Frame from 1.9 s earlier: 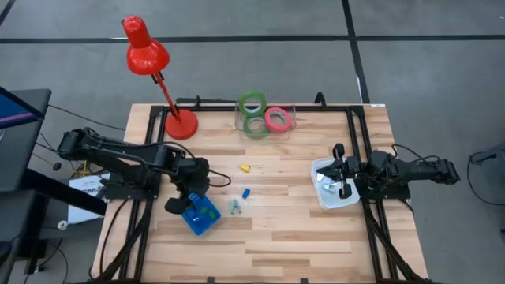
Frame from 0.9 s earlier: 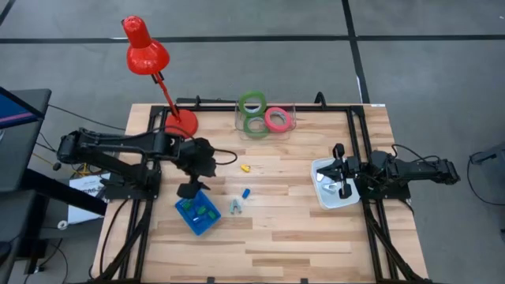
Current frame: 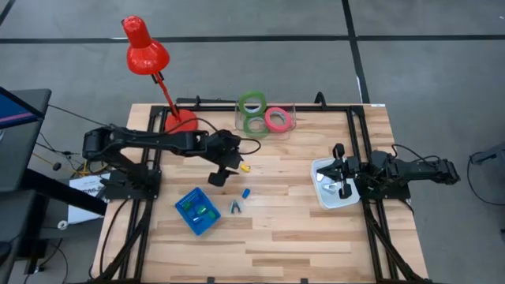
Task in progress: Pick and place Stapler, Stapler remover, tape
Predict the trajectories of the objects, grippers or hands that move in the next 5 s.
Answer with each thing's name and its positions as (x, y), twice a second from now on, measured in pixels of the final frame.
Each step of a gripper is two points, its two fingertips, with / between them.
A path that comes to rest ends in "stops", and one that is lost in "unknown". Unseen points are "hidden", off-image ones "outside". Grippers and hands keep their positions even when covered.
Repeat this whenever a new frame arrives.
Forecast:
small yellow stapler: (245, 168) (245, 168) (245, 168) (245, 168) (245, 168) (245, 168) (243, 167) (240, 165) (234, 170) (223, 187) (215, 200)
robot's left gripper: (244, 163)/(239, 174) (253, 156)/(248, 167) (252, 162)/(247, 173) (249, 164)/(245, 174) (247, 164)/(243, 174) (245, 167)/(243, 172) (244, 167)/(244, 170) (242, 162)/(241, 164) (233, 168)/(232, 171) (221, 183)/(219, 186) (214, 198)/(211, 200)

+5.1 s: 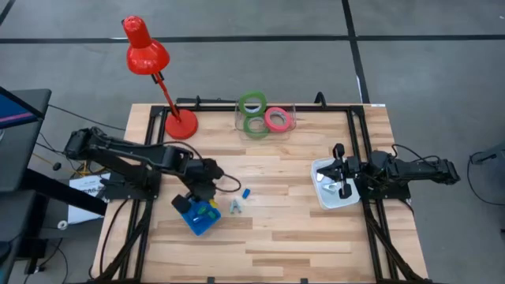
small yellow stapler: (213, 203) (208, 211) (200, 211) (202, 213) stops
robot's left gripper: (212, 202)/(210, 204) (207, 209)/(205, 211) (198, 209)/(196, 211) (202, 208)/(195, 213) (207, 200)/(198, 208) (221, 182)/(214, 192) (227, 170)/(227, 180) (233, 174)/(239, 182) (240, 176)/(250, 185) (235, 186)/(246, 196) (235, 190)/(246, 199)

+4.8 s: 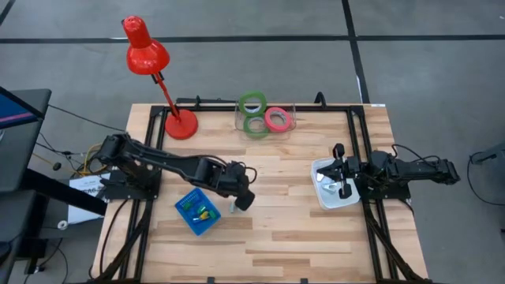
robot's left gripper: (235, 189)/(246, 198) (235, 187)/(247, 196) (234, 184)/(249, 194) (237, 183)/(251, 193) (241, 186)/(255, 195) (242, 185)/(256, 194) (243, 184)/(257, 193) (243, 186)/(257, 195) (240, 190)/(253, 198) (241, 192)/(249, 197) (244, 194)/(248, 196)

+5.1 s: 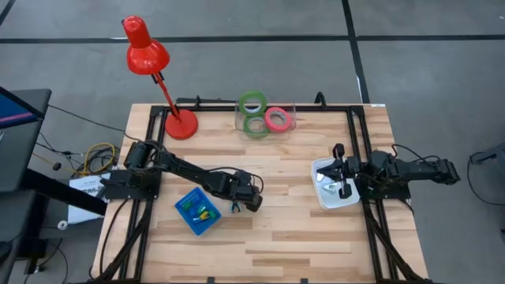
small blue stapler: hidden hidden hidden hidden (240, 201) (225, 216) (209, 219) (200, 216) stops
robot's left gripper: (244, 194)/(248, 196) (245, 194)/(248, 196) (248, 189)/(251, 191) (247, 187)/(250, 189) (241, 199)/(240, 203) (223, 219)/(221, 223) (211, 217)/(209, 221) (198, 213)/(197, 216) (195, 212)/(194, 215) (197, 207)/(195, 216) (206, 208)/(203, 219)

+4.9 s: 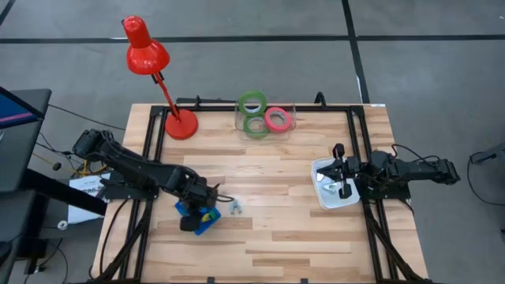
robot's left gripper: (203, 208)/(201, 219) (216, 205)/(214, 215) (230, 193)/(233, 200) (242, 194)/(248, 198) (242, 204)/(248, 207) (234, 206)/(240, 209) (222, 206)/(229, 210) (228, 206)/(235, 208) (230, 207)/(236, 209) stops

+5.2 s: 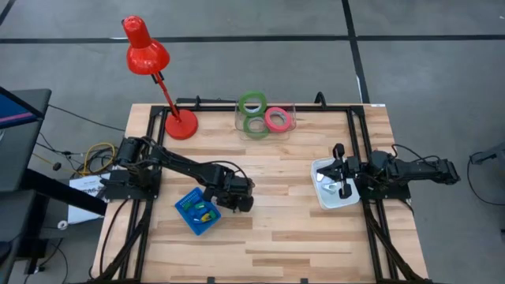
teal staple remover: (236, 207) (237, 207) (238, 206) (238, 207) (225, 217) (210, 223) (202, 220) stops
robot's left gripper: (232, 210)/(233, 210) (233, 210)/(233, 210) (235, 204)/(235, 204) (233, 203)/(233, 203) (220, 213)/(220, 213) (204, 219)/(204, 219) (194, 216)/(194, 216) (194, 212)/(195, 216) (194, 210)/(195, 219) (199, 213)/(199, 222) (196, 213)/(198, 226)

